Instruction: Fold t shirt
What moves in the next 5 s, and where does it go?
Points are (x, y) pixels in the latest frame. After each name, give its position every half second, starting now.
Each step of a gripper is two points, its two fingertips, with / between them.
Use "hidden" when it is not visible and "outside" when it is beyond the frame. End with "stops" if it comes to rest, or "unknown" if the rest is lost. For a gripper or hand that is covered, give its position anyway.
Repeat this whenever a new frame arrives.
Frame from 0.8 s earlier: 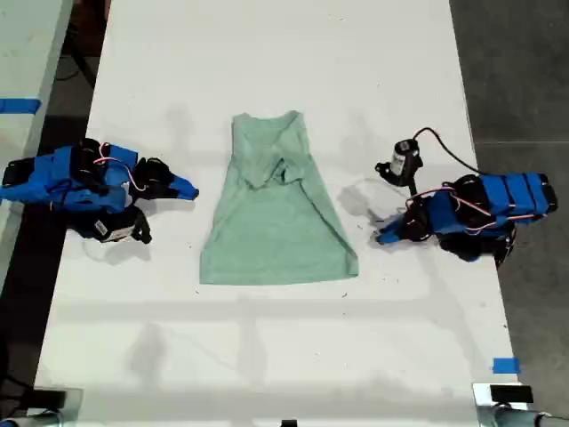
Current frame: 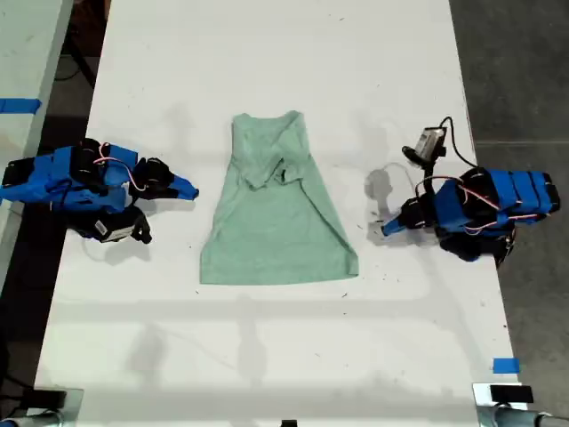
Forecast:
robot's right gripper: (390, 231)/(389, 231) (375, 232)/(362, 232) (356, 234)/(337, 233) (351, 240)/(335, 241) (352, 238)/(350, 239) (336, 242)/(334, 242) (305, 252)/(304, 252) (283, 251)/(269, 254) (327, 238)/(307, 242) (397, 231)/(390, 231) (386, 235)/(381, 237)

